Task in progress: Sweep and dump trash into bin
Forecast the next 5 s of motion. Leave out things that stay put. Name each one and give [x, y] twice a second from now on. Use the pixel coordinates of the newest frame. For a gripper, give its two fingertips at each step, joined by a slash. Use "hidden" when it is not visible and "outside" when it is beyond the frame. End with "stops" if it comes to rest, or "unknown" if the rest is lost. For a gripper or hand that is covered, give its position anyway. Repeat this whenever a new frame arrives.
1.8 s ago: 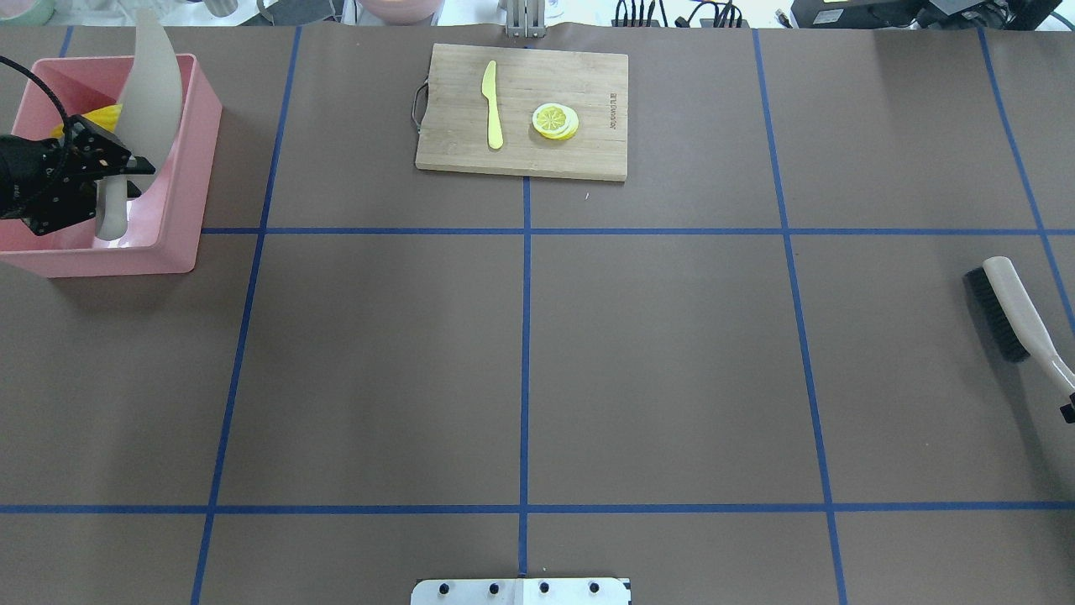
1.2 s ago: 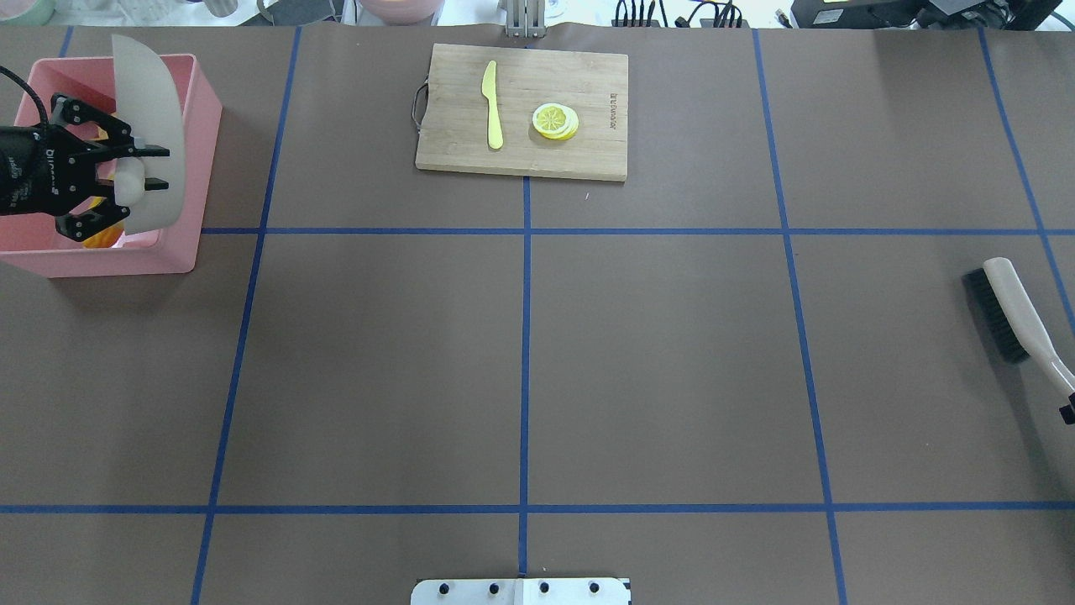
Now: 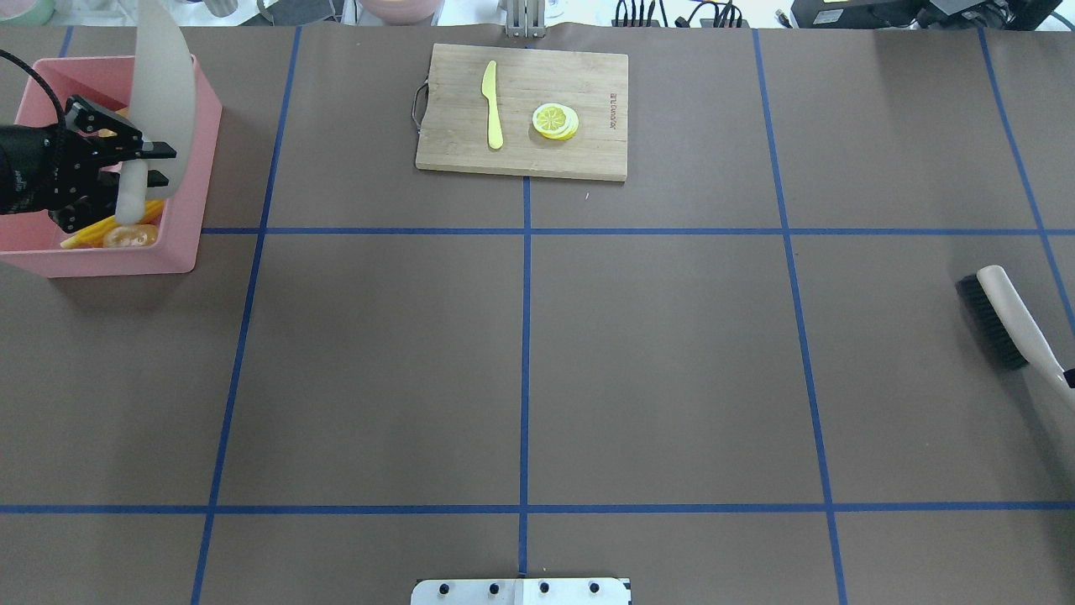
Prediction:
white dustpan: [160, 102] [185, 98] [212, 86] [244, 92] [314, 193] [381, 295] [416, 343] [427, 356] [426, 353] [419, 344] [423, 339]
robot's left gripper: [173, 178]/[179, 155] [172, 174]/[189, 168] [159, 138]/[177, 157] [166, 120]/[180, 146] [234, 182]/[242, 207] [320, 289]/[320, 312] [367, 328]/[363, 351] [369, 346]/[365, 369] [370, 339]/[367, 362] [363, 327]/[359, 349] [372, 322]/[367, 344]
robot's right gripper: [1066, 382]/outside outside outside outside outside outside outside stops

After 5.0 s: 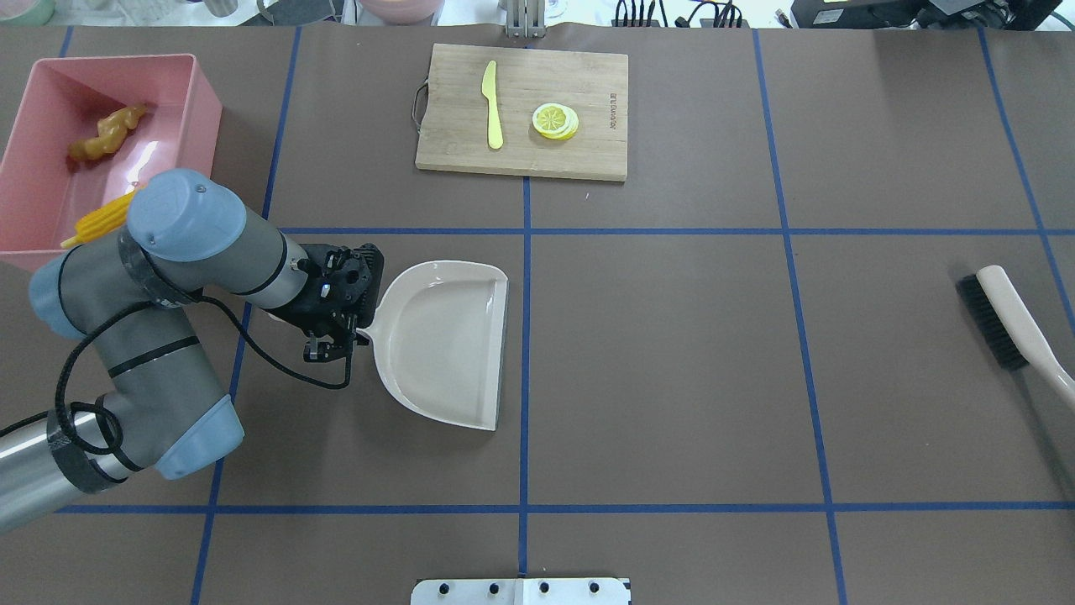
robot's left gripper: [372, 322]/[367, 344] [371, 313]/[364, 351] [324, 225]/[318, 288] [192, 135]/[204, 199] [87, 104]/[116, 162] outside outside outside outside stops

